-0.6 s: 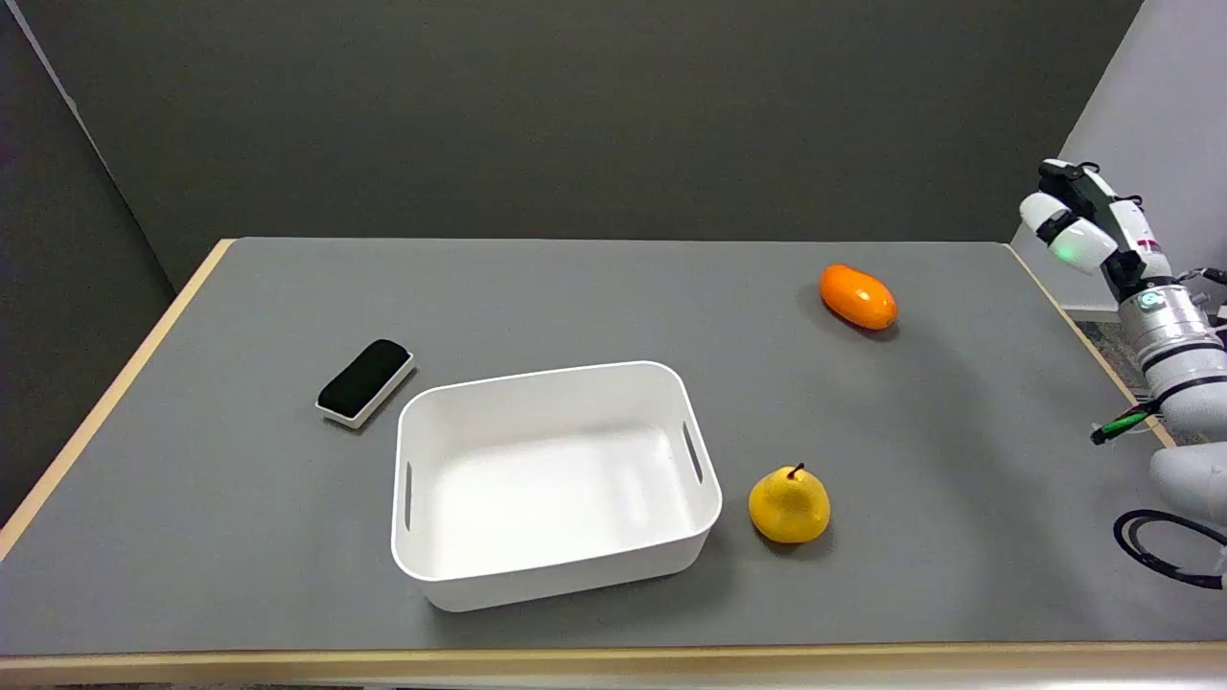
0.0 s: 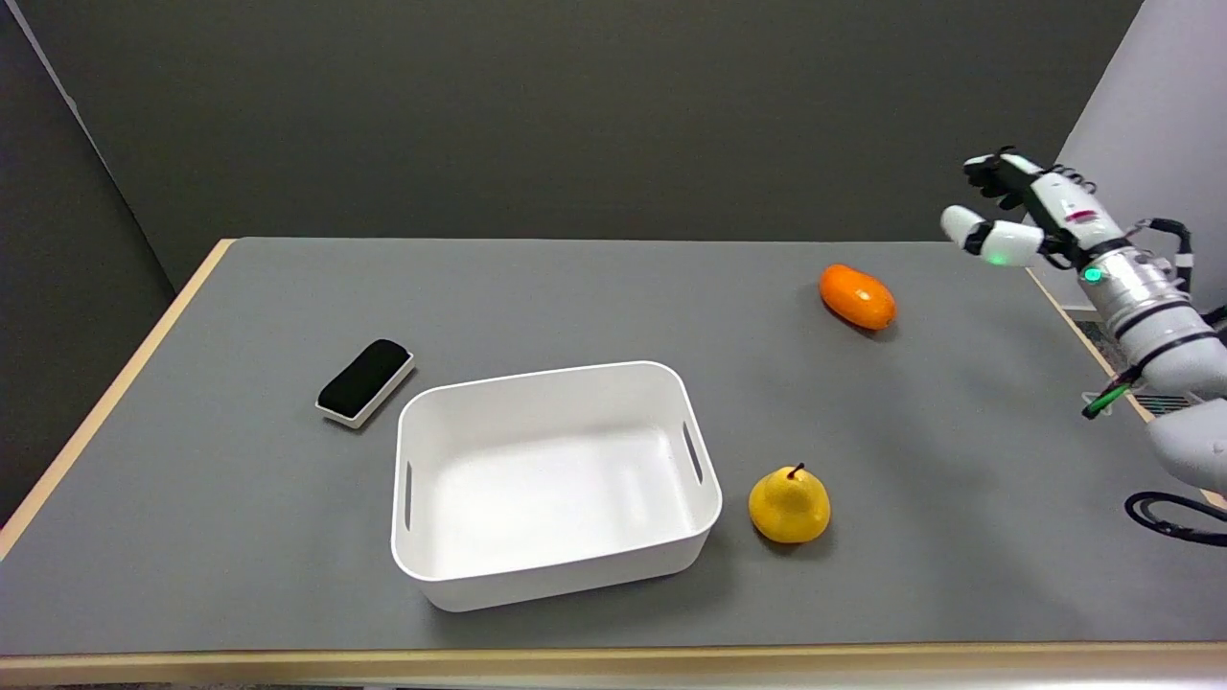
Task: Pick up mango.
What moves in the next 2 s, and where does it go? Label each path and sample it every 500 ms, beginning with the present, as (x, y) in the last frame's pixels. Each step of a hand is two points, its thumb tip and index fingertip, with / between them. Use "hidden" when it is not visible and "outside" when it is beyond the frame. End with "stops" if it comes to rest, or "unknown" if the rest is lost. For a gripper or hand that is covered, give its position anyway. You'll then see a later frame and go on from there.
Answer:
white robot hand: (947, 217)/(966, 171) (874, 263)/(903, 220) (830, 313)/(871, 267) (814, 325)/(860, 278) (820, 337)/(863, 286)

